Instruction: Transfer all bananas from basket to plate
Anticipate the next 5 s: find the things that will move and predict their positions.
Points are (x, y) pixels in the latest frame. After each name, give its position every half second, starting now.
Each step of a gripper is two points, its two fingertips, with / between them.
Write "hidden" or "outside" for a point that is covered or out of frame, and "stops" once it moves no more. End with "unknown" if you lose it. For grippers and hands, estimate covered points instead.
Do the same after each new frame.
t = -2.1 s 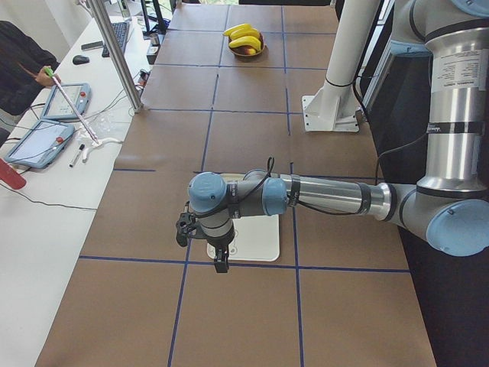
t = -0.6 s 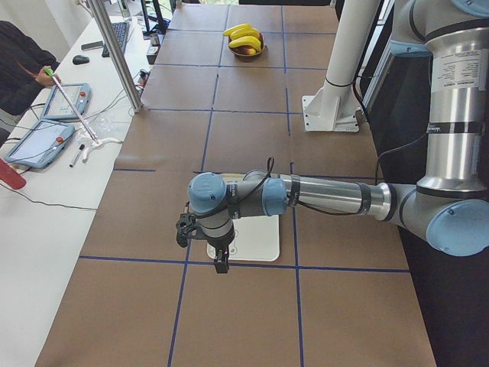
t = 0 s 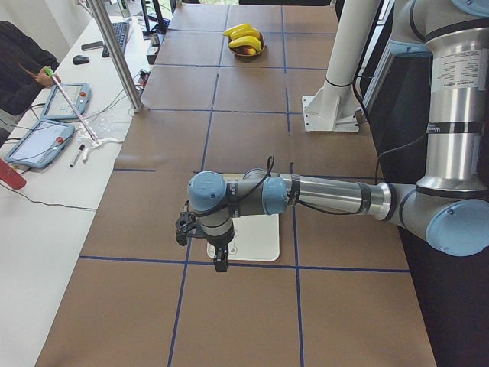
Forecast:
robot's right gripper: outside (243, 4)/outside (246, 13)/(243, 8) (248, 21)/(244, 18) (248, 24)/(244, 21) (249, 26)/(245, 23) (249, 29)/(245, 25) stops

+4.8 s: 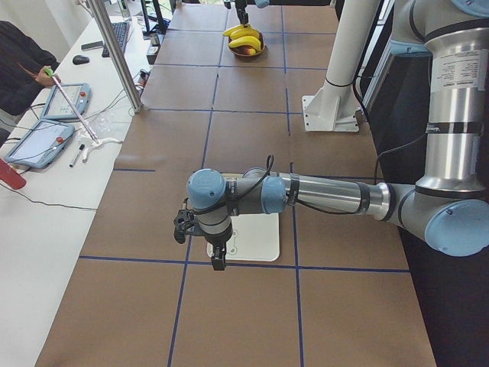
yellow banana: (238, 30) (236, 27) (234, 24) (232, 22) (227, 25) (222, 28) (219, 32) (230, 44) (242, 56) (251, 65) (255, 65)
robot's left gripper: (223, 265)/(225, 237) (222, 265)/(225, 237) (222, 265)/(225, 237) (222, 264)/(224, 236) (220, 262)/(224, 234) (215, 249)/(220, 221) (206, 218)/(210, 193) (196, 171)/(196, 148) (209, 135)/(206, 113) (223, 101)/(217, 79) (238, 80)/(230, 60)
robot's right gripper: (247, 30)/(244, 27) (247, 30)/(245, 28) (247, 29)/(244, 27) (243, 21)/(241, 19) (237, 11)/(234, 10) (227, 18)/(226, 17) (230, 36)/(228, 35) (245, 56)/(244, 55) (259, 67)/(257, 67) (265, 69)/(263, 69) (269, 69)/(267, 70)

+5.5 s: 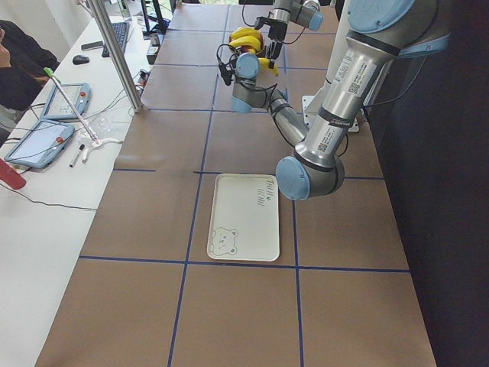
yellow banana: (258, 64) (260, 65) (261, 66) (261, 66) (261, 66) (258, 72) (250, 83) (246, 117) (244, 158) (241, 199) (240, 220)
robot's left gripper: (247, 76)/(240, 56) (254, 76)/(247, 56) (256, 75)/(249, 56) (255, 73)/(250, 60) (255, 71)/(251, 62) (255, 72)/(251, 63) (244, 83)/(240, 74) (231, 131)/(229, 121) (236, 180)/(235, 170) (233, 208)/(233, 198) (230, 225)/(230, 215)
robot's right gripper: (271, 68)/(268, 69) (272, 69)/(269, 70) (273, 69)/(270, 70) (273, 69)/(270, 70) (274, 69)/(270, 70) (276, 65)/(270, 67) (271, 60)/(265, 62) (261, 57)/(257, 57) (254, 56)/(251, 54) (253, 55)/(250, 53) (250, 52)/(248, 50)

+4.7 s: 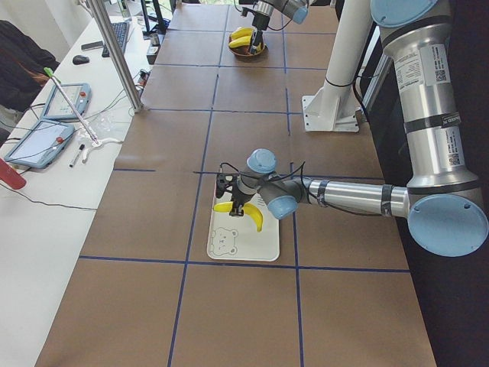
yellow banana: (241, 212) (240, 224) (238, 235) (240, 233) stops
robot's left gripper: (232, 214)/(232, 204) (230, 229)/(230, 220) (229, 239)/(229, 229) (230, 236)/(230, 227) (233, 235)/(234, 224) (235, 239)/(236, 219) (238, 226)/(239, 206) (240, 195)/(240, 176) (242, 167)/(239, 148) (246, 156)/(243, 138) (246, 154)/(243, 136)
robot's right gripper: (252, 54)/(250, 53) (249, 51)/(248, 49) (249, 50)/(248, 49) (249, 50)/(247, 48) (248, 49)/(247, 48) (248, 49)/(247, 48) (242, 39)/(242, 37) (243, 32)/(242, 26) (248, 27)/(246, 20) (251, 29)/(249, 22) (252, 32)/(250, 24)

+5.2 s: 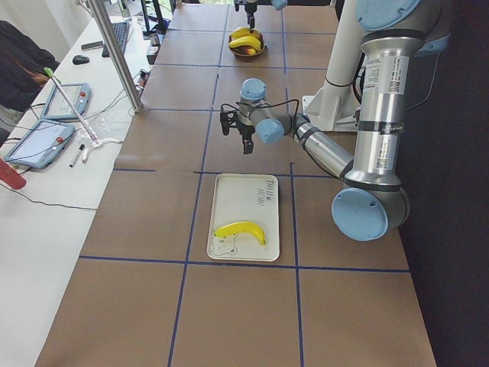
yellow banana: (245, 34) (245, 34) (245, 34) (245, 34) (245, 34) (245, 34) (245, 28) (245, 21) (243, 21) (238, 30) (244, 41)
robot's left gripper: (246, 153)/(242, 135) (246, 153)/(243, 135) (246, 153)/(243, 135) (246, 153)/(243, 135) (246, 153)/(243, 135) (246, 153)/(243, 135) (246, 152)/(243, 135) (246, 152)/(243, 134) (245, 149)/(242, 131) (242, 126)/(237, 108) (245, 95)/(238, 76)
robot's right gripper: (253, 33)/(250, 25) (252, 34)/(250, 26) (252, 35)/(249, 27) (253, 36)/(250, 28) (253, 36)/(251, 29) (253, 35)/(251, 31) (252, 32)/(251, 29) (253, 22)/(252, 18) (248, 20)/(246, 17) (243, 30)/(242, 28) (251, 40)/(249, 39)

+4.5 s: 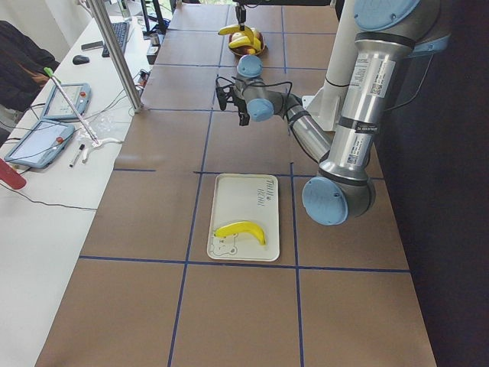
yellow banana: (238, 31) (244, 41) (249, 46) (253, 50) (254, 51) (255, 51) (255, 51) (255, 51) (255, 51) (254, 60) (253, 71)
robot's left gripper: (242, 125)/(237, 107) (245, 95)/(239, 75) (249, 76)/(242, 56) (251, 67)/(244, 47) (250, 64)/(243, 44) (251, 64)/(245, 44) (251, 65)/(244, 46) (249, 62)/(245, 50) (249, 58)/(246, 51) stops
robot's right gripper: (243, 30)/(242, 29) (251, 40)/(249, 39) (257, 45)/(254, 44) (262, 53)/(259, 53) (263, 54)/(260, 54) (263, 54)/(261, 54) (264, 53)/(261, 53) (264, 53)/(261, 53) (264, 52)/(261, 53) (265, 50)/(260, 50) (266, 47)/(259, 48)

